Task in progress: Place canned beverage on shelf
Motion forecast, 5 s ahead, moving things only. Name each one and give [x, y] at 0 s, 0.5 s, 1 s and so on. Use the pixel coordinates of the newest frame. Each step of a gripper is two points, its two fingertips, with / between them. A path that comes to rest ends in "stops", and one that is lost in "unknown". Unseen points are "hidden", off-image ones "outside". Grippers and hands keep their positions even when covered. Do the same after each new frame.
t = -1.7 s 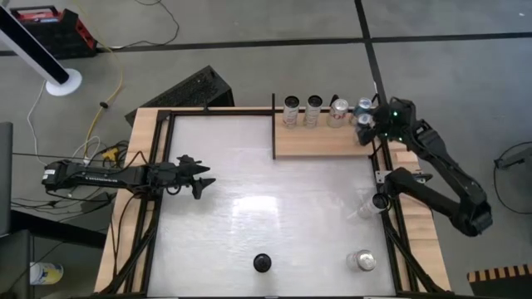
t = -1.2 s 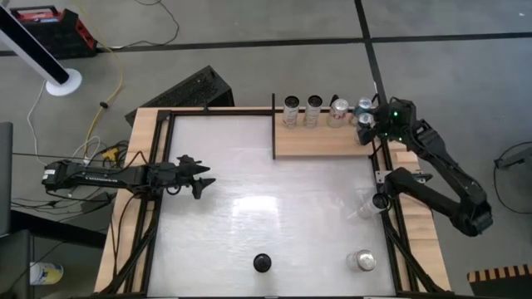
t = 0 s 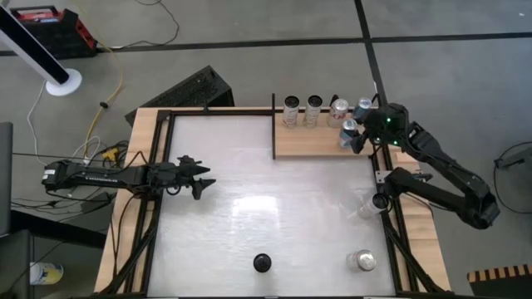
robot's right gripper: [343, 130]/[351, 121] [343, 131]/[351, 122] [343, 131]/[351, 122] [343, 133]/[352, 122] [343, 133]/[352, 122] [349, 121]/[359, 112] [348, 130]/[360, 124] [341, 131]/[355, 124] stops

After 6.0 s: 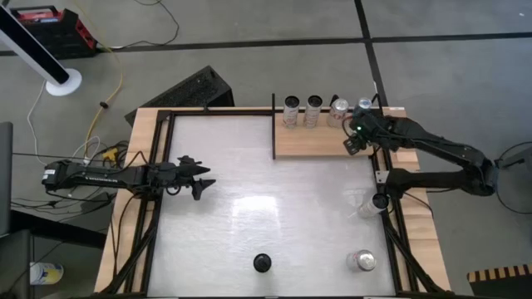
robot's left gripper: [211, 170]/[216, 180] [211, 170]/[216, 180] [211, 170]/[216, 181] [211, 171]/[216, 181] [211, 171]/[216, 181] [219, 179]/[218, 191] [222, 183]/[221, 196] [222, 183]/[220, 197] [221, 191]/[218, 206] stops
robot's right gripper: [354, 136]/[366, 129] [358, 130]/[371, 124] [361, 129]/[373, 123] [359, 130]/[374, 123] [361, 126]/[376, 118] [337, 152]/[343, 140] [341, 225]/[341, 210] [356, 249]/[365, 232] [366, 268]/[382, 252] [359, 261]/[381, 249] [358, 266]/[378, 254]

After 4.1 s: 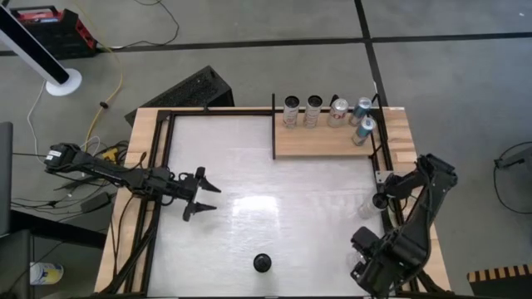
silver can with red lettering: [361, 261] hidden hidden hidden hidden hidden hidden [314, 224] [313, 225] [311, 226] [304, 224]
robot's right gripper: [366, 268]/[382, 251] [359, 261]/[381, 249] [357, 265]/[377, 254] [359, 269]/[375, 258] [352, 258]/[358, 243] [342, 244]/[343, 227] [333, 221]/[325, 207] [327, 222]/[316, 209] [325, 225]/[314, 211] [321, 225]/[309, 213] [319, 225]/[306, 213]

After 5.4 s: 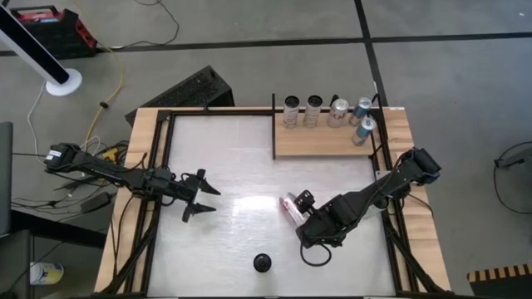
silver can with red lettering: [295, 212] [298, 209] [302, 206] [305, 201] [308, 191] [311, 181] [304, 176] [290, 184] [284, 194] stops
robot's right gripper: [318, 227]/[304, 209] [295, 210]/[307, 194] [291, 208]/[304, 194] [294, 203]/[307, 192] [293, 197]/[304, 185] [300, 183]/[311, 172] [294, 180]/[305, 167] [280, 185]/[291, 173] [276, 194]/[288, 178] stops

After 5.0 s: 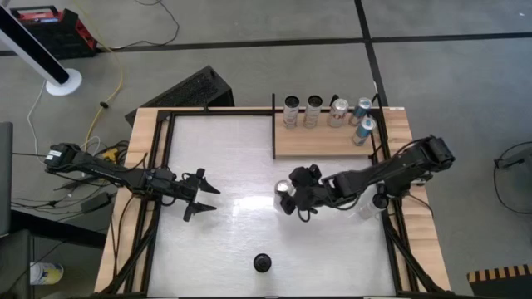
silver can with red lettering: [283, 196] [283, 196] [285, 195] [296, 188] [319, 164] [330, 148] [335, 142] stops
robot's right gripper: [277, 191]/[290, 176] [275, 191]/[289, 177] [278, 191]/[289, 180] [290, 186]/[300, 176] [316, 157]/[328, 149] [326, 141]/[338, 136] [331, 136]/[343, 131] [333, 132]/[348, 127] [333, 133]/[348, 127] [332, 129]/[348, 123] [324, 156]/[335, 147]

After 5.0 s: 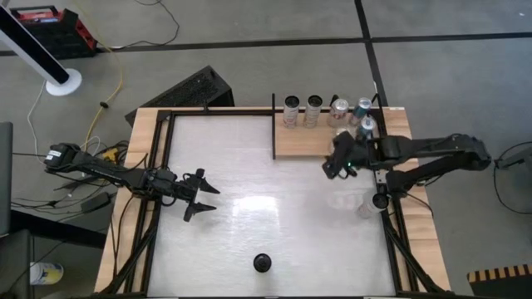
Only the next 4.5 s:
robot's right gripper: [324, 156]/[335, 147] [333, 156]/[334, 156] [338, 152]/[338, 152] [340, 145]/[341, 145] [339, 139]/[339, 139] [332, 147]/[333, 146] [351, 206]/[351, 205] [380, 217]/[381, 217] [386, 230]/[387, 229] [372, 219]/[372, 219]

